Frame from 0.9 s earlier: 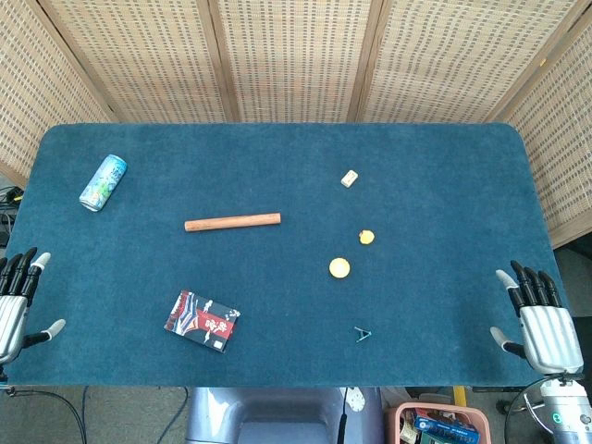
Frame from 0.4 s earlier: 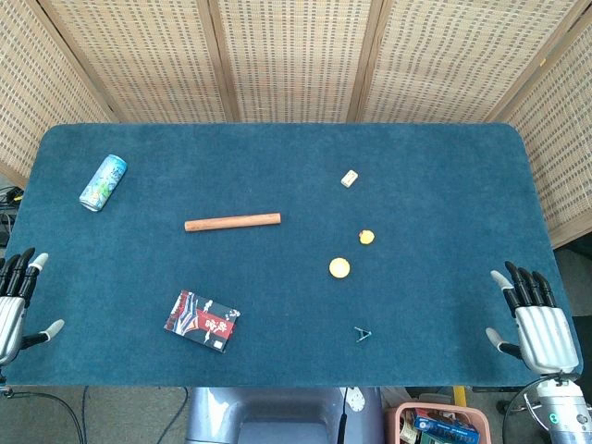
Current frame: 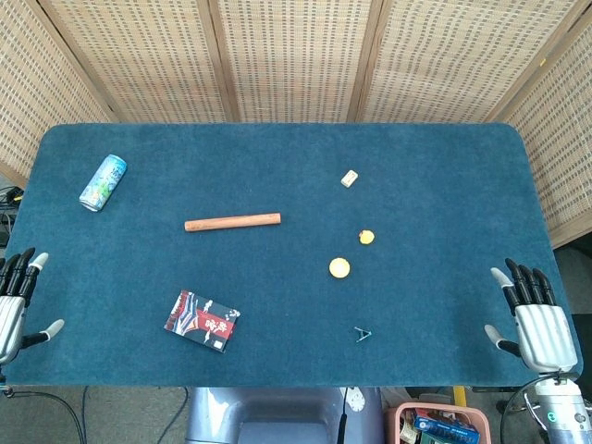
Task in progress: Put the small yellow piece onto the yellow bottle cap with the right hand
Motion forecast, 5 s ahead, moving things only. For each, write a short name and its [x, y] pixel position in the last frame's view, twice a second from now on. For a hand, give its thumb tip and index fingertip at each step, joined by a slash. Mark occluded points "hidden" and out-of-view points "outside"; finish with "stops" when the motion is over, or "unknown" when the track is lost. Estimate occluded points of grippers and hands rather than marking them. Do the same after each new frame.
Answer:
small yellow piece: [366, 237] [366, 237] [366, 237] [366, 237] [366, 237] [366, 237] [366, 239] [368, 238] [364, 239] [349, 248] [327, 265]
right robot hand: [487, 327]/[493, 269] [469, 310]/[470, 265] [403, 265]/[397, 230] [364, 251]/[357, 223] [361, 253]/[355, 228] [366, 249]/[362, 228] [364, 248]/[360, 232] [368, 246]/[364, 231] [366, 247]/[362, 232] [352, 256]/[346, 242] [331, 272]/[321, 259]

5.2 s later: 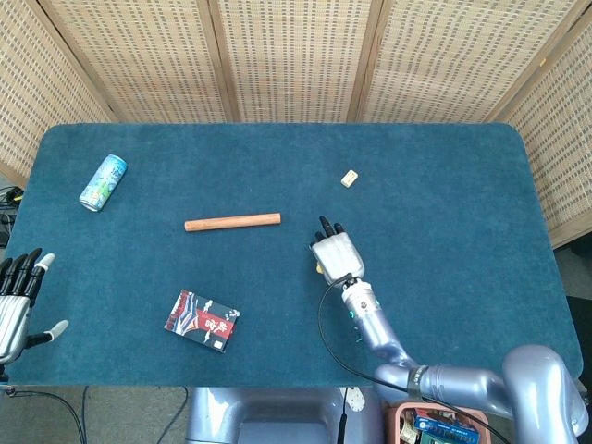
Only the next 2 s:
small yellow piece: [324, 268] [331, 268] [338, 268] stops
right robot hand: [327, 275]/[318, 262] [334, 275]/[326, 261] [342, 274]/[333, 260] [347, 276]/[333, 255] [362, 266]/[347, 230]

